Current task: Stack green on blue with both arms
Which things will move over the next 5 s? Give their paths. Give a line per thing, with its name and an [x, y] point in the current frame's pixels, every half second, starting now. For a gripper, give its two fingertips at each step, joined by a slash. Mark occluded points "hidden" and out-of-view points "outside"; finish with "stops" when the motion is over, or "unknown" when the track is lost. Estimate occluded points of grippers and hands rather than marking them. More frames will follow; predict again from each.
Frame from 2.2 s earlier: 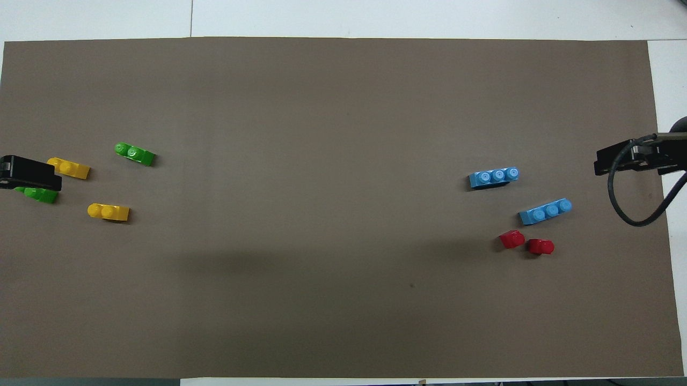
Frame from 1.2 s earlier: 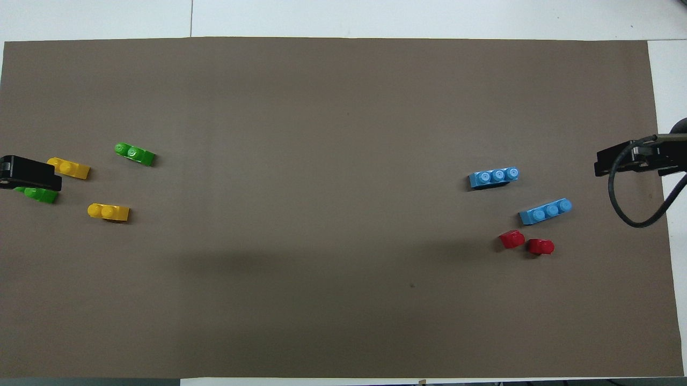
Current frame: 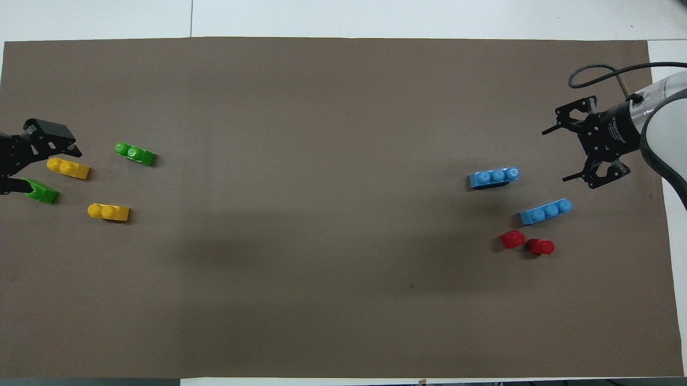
green brick: [135, 154] [135, 154] [135, 154] [135, 154] [135, 154] [135, 154] [135, 154] [135, 154] [133, 151] [140, 147] [207, 155]
blue brick: [494, 177] [494, 177] [494, 177] [494, 177] [494, 177] [496, 176] [487, 143] [413, 131] [348, 160] [305, 195] [311, 198]
robot's left gripper: [72, 151]/[26, 184] [94, 133]/[68, 174] [105, 124]/[89, 164] [114, 124]/[99, 161] [118, 121]/[107, 158] [125, 130]/[114, 165] [130, 134]/[120, 169] [129, 143]/[124, 161] [128, 144]/[124, 157] [133, 137]/[128, 151] [200, 146]/[197, 161]
robot's right gripper: [565, 176]/[545, 134] [544, 181]/[528, 141] [530, 181]/[520, 143] [520, 186]/[511, 150] [509, 191]/[501, 155] [505, 182]/[502, 169] [510, 152]/[506, 137] [410, 135]/[407, 119] [339, 181]/[337, 166] [316, 203]/[316, 188] [324, 204]/[324, 190]

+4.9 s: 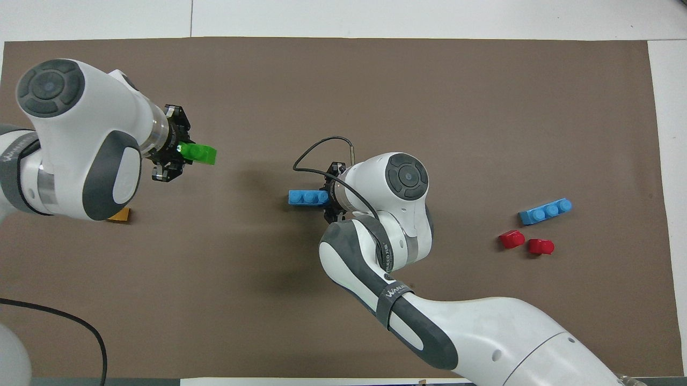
green brick: [196, 153] [260, 170] [295, 185] [303, 190] stops
robot's left gripper: [189, 144]/[187, 159] [262, 163]/[261, 178] [288, 179]/[288, 194] [295, 182]/[295, 196] [298, 185]/[298, 199] [294, 177]/[292, 203] [232, 146]/[223, 188] [179, 127]/[153, 165] [135, 128]/[89, 148] [100, 142]/[43, 148] [92, 155]/[31, 157]
robot's right gripper: [322, 204]/[323, 190] [325, 203]/[325, 190] [326, 203]/[326, 189] [327, 201]/[328, 188] [328, 201]/[328, 188] [333, 207]/[335, 176] [378, 179]/[380, 141] [472, 163]/[449, 126] [568, 163]/[518, 151] [633, 169]/[576, 171] [634, 173]/[578, 175]

